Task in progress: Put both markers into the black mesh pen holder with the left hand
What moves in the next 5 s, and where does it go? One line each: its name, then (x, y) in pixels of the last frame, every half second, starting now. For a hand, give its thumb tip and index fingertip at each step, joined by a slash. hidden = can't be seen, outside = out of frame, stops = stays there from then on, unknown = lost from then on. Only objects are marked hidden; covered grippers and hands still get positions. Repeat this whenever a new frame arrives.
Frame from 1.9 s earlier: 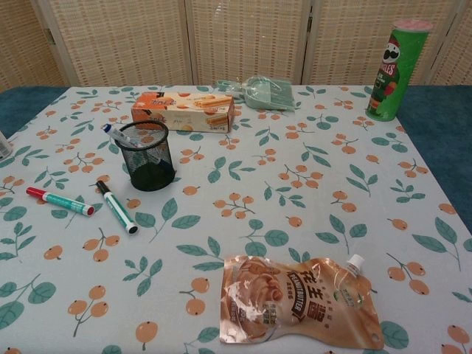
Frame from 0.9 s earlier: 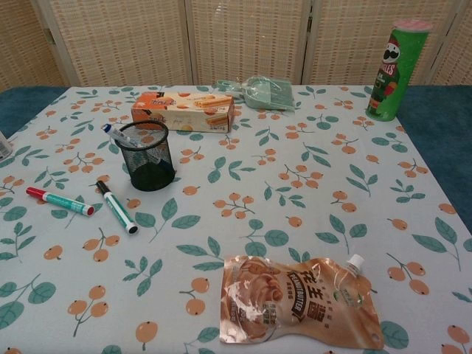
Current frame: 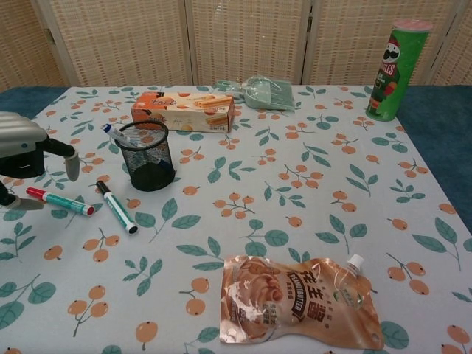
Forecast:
red-capped marker: (60, 201) (60, 201) (60, 201) (61, 201) (61, 197) (44, 154) (95, 69) (149, 60) (142, 75) (141, 94) (153, 147)
five-fingered robot hand: (42, 206)/(73, 179) (53, 208)/(71, 190) (64, 212)/(78, 197) (72, 214)/(79, 201) (72, 210)/(76, 197) (61, 162)/(59, 143) (106, 52)/(98, 34) (157, 40)/(149, 22) (147, 60)/(140, 40) (147, 81)/(140, 58) (145, 100)/(156, 53)

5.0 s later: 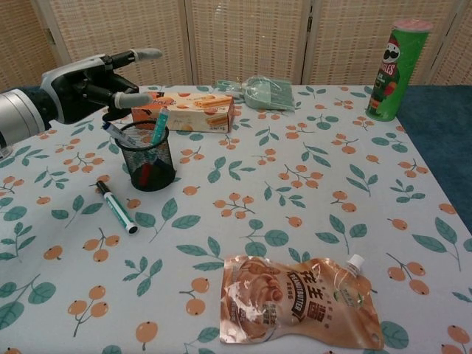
black-capped marker: (117, 207) (117, 207) (117, 207) (117, 207) (117, 207) (117, 207) (115, 210) (106, 181) (95, 60) (145, 41) (151, 68)
five-fingered robot hand: (150, 98)/(161, 53) (63, 122)/(90, 49) (36, 195)/(79, 143) (67, 215)/(103, 184) (102, 216)/(125, 200) (119, 220)/(135, 212) (117, 229)/(129, 221) (117, 197)/(126, 185) (105, 51)/(100, 21) (150, 7)/(144, 0) (157, 45)/(150, 34)

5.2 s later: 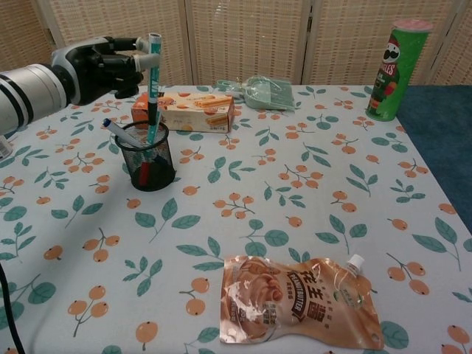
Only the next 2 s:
black-capped marker: (153, 80) (154, 134) (156, 142) stops
five-fingered robot hand: (159, 60)/(152, 48) (162, 100)/(164, 63) (142, 103)/(152, 49) outside outside

